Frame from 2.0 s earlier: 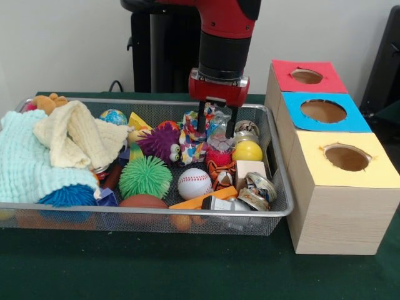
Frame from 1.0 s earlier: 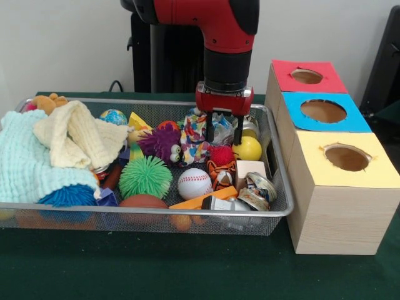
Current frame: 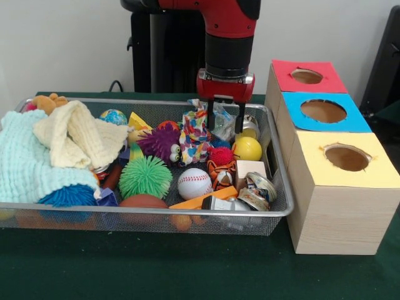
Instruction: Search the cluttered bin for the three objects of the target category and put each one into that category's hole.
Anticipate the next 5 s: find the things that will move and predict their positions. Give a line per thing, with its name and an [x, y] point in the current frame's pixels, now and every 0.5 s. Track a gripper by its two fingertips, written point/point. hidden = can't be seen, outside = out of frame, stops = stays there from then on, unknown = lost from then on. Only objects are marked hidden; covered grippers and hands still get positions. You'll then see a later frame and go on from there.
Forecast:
crushed clear plastic bottle: [217, 121] [217, 121] [217, 123] [216, 122] [215, 120] [214, 97] [221, 66] [234, 54] [250, 48] [276, 36] [303, 26]
gripper: [232, 132]/[212, 130] [232, 131]/[212, 129] [231, 138]/[213, 137] [223, 138]/[221, 138] [222, 137]/[221, 136] [224, 106]/[222, 105] [230, 72]/[228, 71] [245, 66]/[243, 66] [258, 59]/[257, 59] [284, 45]/[282, 45] [315, 31]/[313, 31]

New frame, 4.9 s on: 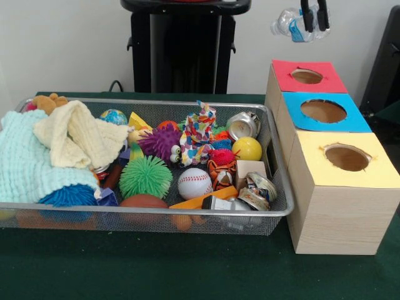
crushed clear plastic bottle: [302, 24] [306, 32] [316, 64] [331, 82] [347, 84] [356, 93] [349, 100] [337, 109] [332, 112] [331, 109] [328, 104]
gripper: [314, 31]/[312, 32] [319, 41]/[317, 42] [328, 71]/[326, 71] [342, 93]/[341, 93] [360, 93]/[358, 93] [371, 101]/[369, 101] [362, 109]/[360, 109] [343, 120]/[341, 121] [338, 122]/[336, 122] [340, 116]/[339, 117] [336, 105]/[335, 106]

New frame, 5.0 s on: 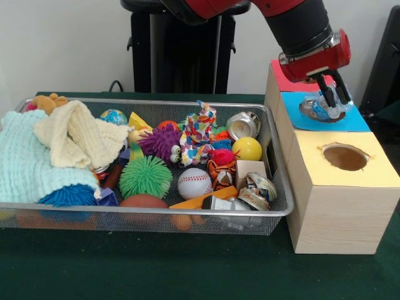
gripper: [336, 105]/[335, 106] [335, 102]/[333, 102] [341, 99]/[333, 102] [340, 92]/[318, 100] [336, 87]/[314, 95] [327, 83]/[305, 89] [321, 91]/[299, 93] [312, 99]/[289, 100] [283, 103]/[258, 102] [252, 103]/[227, 100] [215, 99]/[191, 94]

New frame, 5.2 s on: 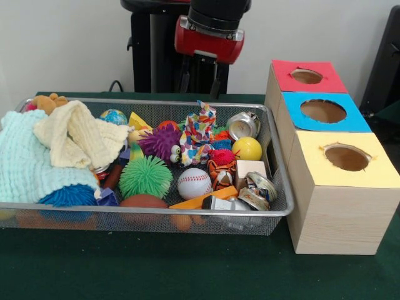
gripper: [207, 98]/[183, 93] [198, 110]/[176, 106] [190, 126]/[168, 122] [167, 129]/[145, 124] [169, 130]/[146, 125] [172, 132]/[148, 126] [164, 130]/[141, 123] [157, 125]/[134, 118] [137, 131]/[113, 123] [105, 136]/[81, 128] [88, 128]/[64, 119]

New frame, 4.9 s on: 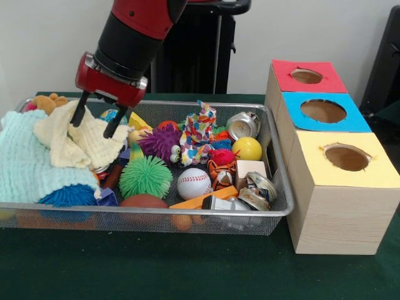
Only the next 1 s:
gripper: [100, 135]/[76, 127] [81, 124]/[57, 114] [73, 119]/[50, 110]

